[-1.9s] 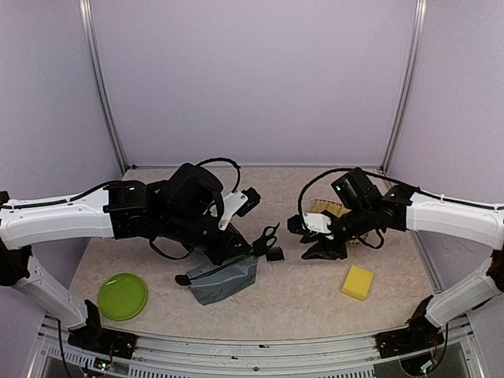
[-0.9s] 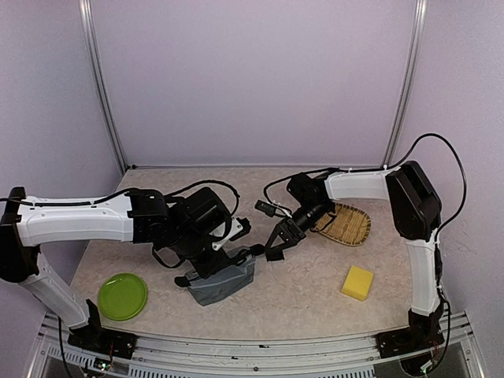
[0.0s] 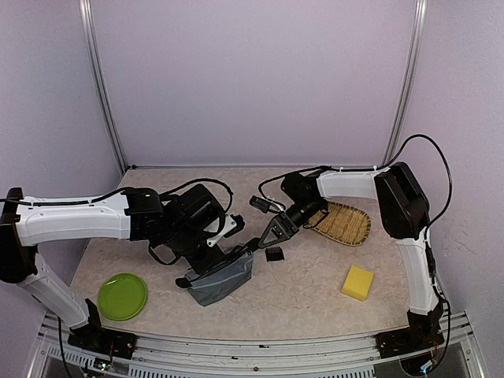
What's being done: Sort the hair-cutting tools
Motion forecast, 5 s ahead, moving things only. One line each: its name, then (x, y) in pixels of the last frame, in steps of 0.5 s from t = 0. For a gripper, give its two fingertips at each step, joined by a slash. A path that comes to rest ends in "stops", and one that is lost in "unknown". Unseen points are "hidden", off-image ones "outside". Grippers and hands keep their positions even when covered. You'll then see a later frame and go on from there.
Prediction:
grey zipper pouch: (220, 276) (220, 276) (223, 276) (225, 275) (229, 275) (234, 275) (238, 271) (239, 270) (239, 270) (240, 274) (239, 292)
robot's left gripper: (218, 261)/(218, 262) (213, 266)/(213, 267) (219, 273)/(219, 273) (221, 273)/(221, 274) (223, 274)/(223, 275) (239, 261)/(242, 269) (203, 218)/(217, 229) (178, 257)/(195, 260) (195, 270)/(206, 271) (207, 279)/(208, 279) (198, 286)/(199, 286)
robot's right gripper: (260, 247)/(259, 247) (258, 246)/(258, 246) (260, 251)/(260, 251) (264, 249)/(264, 249) (268, 247)/(268, 247) (270, 248)/(270, 248) (280, 240)/(279, 238) (284, 242)/(284, 236) (279, 242)/(279, 240) (287, 255)/(287, 255) (299, 264)/(292, 249)

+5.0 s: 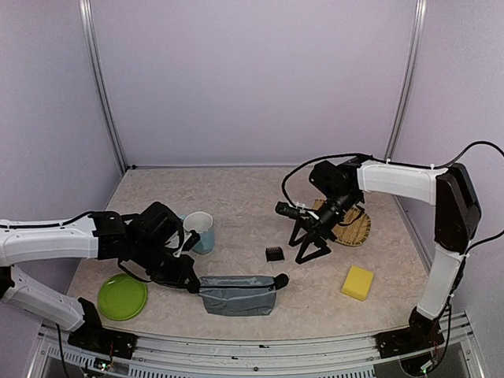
black clipper guard comb: (275, 254) (275, 254) (275, 254) (270, 249) (270, 249) (270, 249) (270, 249) (274, 247) (276, 245) (278, 244) (267, 219)
robot's left gripper: (197, 286)/(198, 286) (187, 268)/(199, 269) (186, 267)/(198, 268) (186, 267)/(198, 268) (187, 266)/(199, 266) (188, 259)/(200, 259) stops
robot's right gripper: (298, 261)/(292, 245) (281, 252)/(278, 228) (276, 262)/(273, 245) (273, 254)/(271, 246) (277, 247)/(276, 242) (267, 245)/(277, 222) (258, 253)/(271, 232) (272, 254)/(285, 235) (271, 251)/(280, 236) (274, 249)/(280, 238) (263, 223)/(266, 211)

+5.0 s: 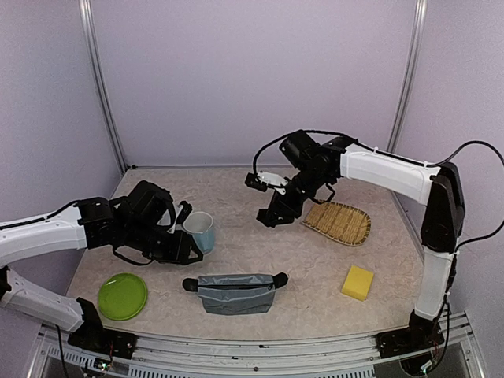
grey zipper pouch: (236, 294) (236, 294) (236, 293) (236, 292) (237, 290) (239, 286) (240, 285) (248, 276) (261, 260) (265, 258) (265, 258)
black clipper guard comb: (266, 217) (233, 278) (236, 286) (239, 292) (239, 294) hidden hidden hidden hidden hidden hidden
robot's left gripper: (189, 257)/(202, 257) (185, 275)/(197, 274) (188, 284)/(199, 282) (194, 283)/(201, 282) (197, 281)/(200, 281) (197, 280)/(199, 280) (200, 279)/(201, 279) (205, 275)/(205, 275) (220, 259)/(220, 259) (231, 240)/(244, 242) (249, 222)/(263, 228)
robot's right gripper: (265, 225)/(269, 213) (241, 286)/(236, 273) (241, 295)/(238, 284) (242, 299)/(240, 288) (243, 298)/(243, 281) (243, 277)/(241, 250) (282, 268)/(285, 252) (285, 267)/(286, 266) (303, 240)/(303, 240) (332, 250)/(337, 228) (361, 274)/(364, 258)

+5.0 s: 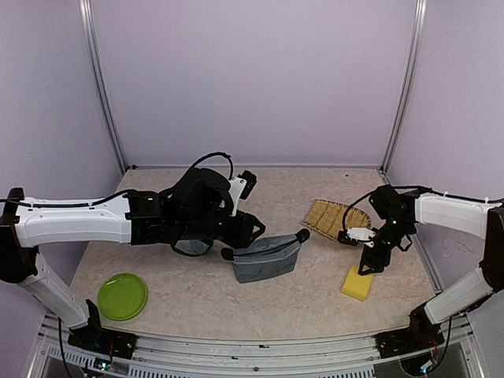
grey zipper pouch: (265, 258) (265, 258) (265, 258) (265, 258) (265, 258) (265, 258) (264, 258) (263, 261) (265, 276) stops
yellow sponge: (358, 283) (337, 259) (317, 234) (304, 233) (293, 235) (230, 216) (208, 208) (232, 222) (259, 256) (277, 271) (271, 270)
robot's left gripper: (249, 223)/(264, 229) (257, 232)/(271, 238) (281, 236)/(301, 240) (292, 234)/(309, 235) (293, 237)/(294, 237) (227, 220)/(228, 220) (205, 209)/(206, 210) (228, 222)/(229, 222) (257, 258)/(257, 259) (274, 269)/(274, 270) (262, 267)/(262, 268)
robot's right gripper: (360, 273)/(364, 257) (356, 273)/(357, 272) (325, 222)/(325, 221) (307, 224)/(307, 224) (307, 225)/(307, 214) (285, 237)/(285, 219) (276, 248)/(274, 231) (276, 245)/(276, 244) (280, 265)/(280, 265) stops

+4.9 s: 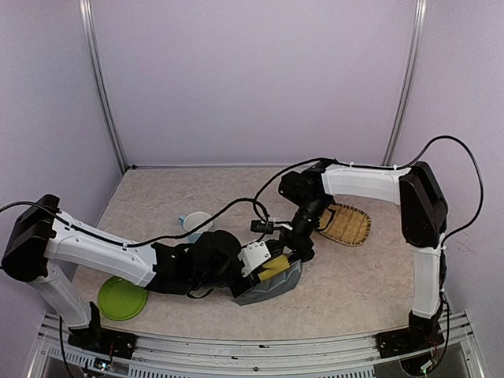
grey zipper pouch: (265, 280) (268, 275) (274, 270) (271, 267) (271, 266) (271, 266) (271, 266) (269, 268) (263, 272) (255, 265) (259, 266)
yellow sponge: (272, 270) (265, 272) (275, 266) (269, 256) (267, 256) (267, 256) (267, 257) (265, 261) (260, 265) (259, 258) (263, 260)
robot's left gripper: (264, 267)/(265, 268) (258, 273)/(258, 274) (266, 265)/(270, 272) (256, 240)/(275, 267) (213, 207)/(241, 215) (217, 249)/(237, 245) (228, 262)/(239, 260) (237, 262)/(239, 262) (229, 262)/(229, 262) (228, 253)/(228, 253) (228, 257)/(228, 257)
robot's right gripper: (280, 266)/(280, 266) (279, 261)/(279, 261) (286, 262)/(285, 260) (289, 249)/(288, 241) (284, 211)/(284, 192) (272, 243)/(270, 230) (272, 252)/(269, 244) (269, 260)/(268, 256) (266, 264)/(267, 261) (277, 260)/(282, 246) (281, 250)/(281, 225)

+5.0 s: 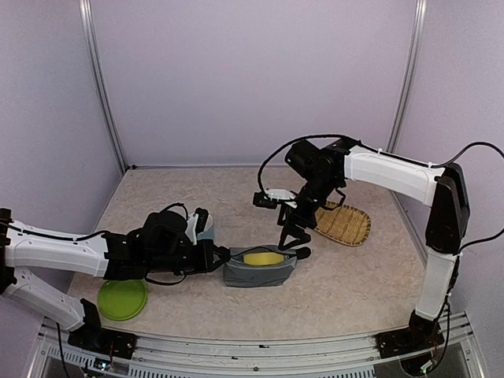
robot's left gripper: (228, 257)/(228, 257) (228, 258)/(229, 258) (227, 261)/(227, 261) (222, 245)/(233, 244) (264, 252)/(269, 252) (269, 256)/(276, 256) (275, 257)/(284, 254) (281, 253)/(282, 253) (273, 249)/(278, 247) (275, 258)/(283, 255) (281, 258)/(284, 257)
robot's right gripper: (280, 249)/(280, 225) (267, 258)/(267, 240) (265, 266)/(272, 248) (276, 236)/(280, 216) (295, 243)/(298, 238) (292, 247)/(292, 247) stops

